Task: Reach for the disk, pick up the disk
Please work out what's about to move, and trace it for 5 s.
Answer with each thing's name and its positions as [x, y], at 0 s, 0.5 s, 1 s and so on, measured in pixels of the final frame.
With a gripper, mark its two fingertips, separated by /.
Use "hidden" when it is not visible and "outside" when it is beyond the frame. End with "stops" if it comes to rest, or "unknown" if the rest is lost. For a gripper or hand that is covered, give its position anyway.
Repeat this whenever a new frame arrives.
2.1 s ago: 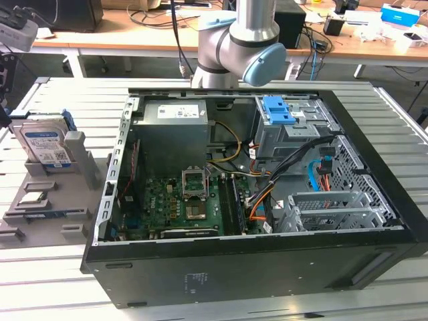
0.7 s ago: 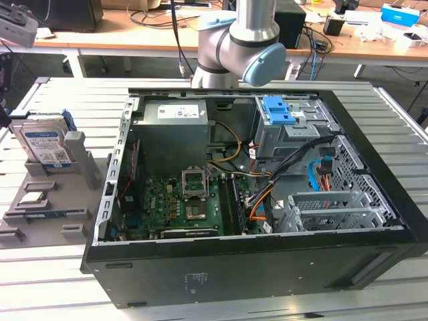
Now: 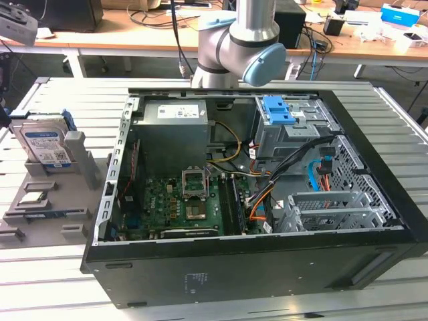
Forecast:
gripper: [16, 150]/[16, 150] [16, 150]/[16, 150] [16, 150]/[16, 150] [16, 150]/[15, 150] [19, 144]/[12, 156] [20, 143]/[11, 157] [22, 138]/[13, 152] [26, 131]/[17, 144] [28, 129]/[20, 142] [33, 125]/[25, 138] [35, 126]/[28, 138]

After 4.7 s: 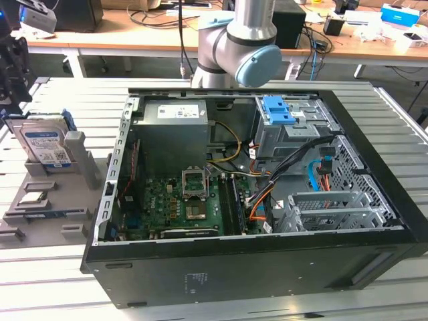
gripper: [34, 125]/[27, 137] [35, 127]/[29, 139] [37, 130]/[31, 142] [40, 135]/[34, 147] [41, 137]/[36, 149] [43, 140]/[38, 152] [45, 143]/[40, 155] [45, 145]/[40, 157] stops

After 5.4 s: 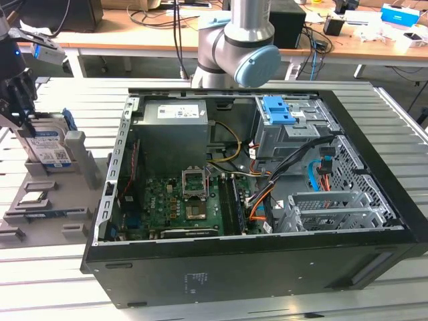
hard disk in blue caddy: [45, 142] [45, 142] [45, 141] [44, 139] [41, 133] [38, 127] [36, 122] [33, 116] [31, 111] [29, 106] [26, 100]
gripper: [43, 147]/[40, 157] [43, 147]/[40, 157] [43, 147]/[40, 157] [42, 145]/[38, 155] [38, 139]/[34, 149] [33, 131]/[29, 141] [31, 128]/[27, 137] [29, 123]/[24, 132] [26, 118]/[21, 128] [22, 112]/[17, 121] [18, 105]/[13, 114]

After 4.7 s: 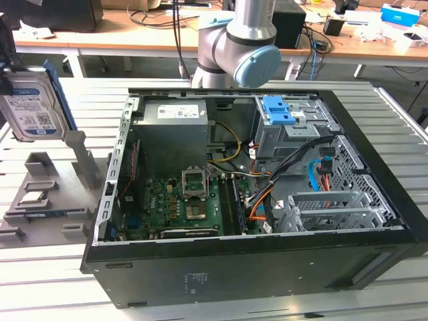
hard disk in blue caddy: [28, 104] [25, 97] [22, 90] [19, 83] [16, 76] [13, 69] [10, 61] [8, 54] [5, 46] [3, 37] [1, 28]
gripper: [21, 109]/[16, 119] [17, 102]/[11, 112] [12, 94]/[6, 104] [8, 88]/[2, 97] [4, 81]/outside [1, 75]/outside outside outside outside outside outside

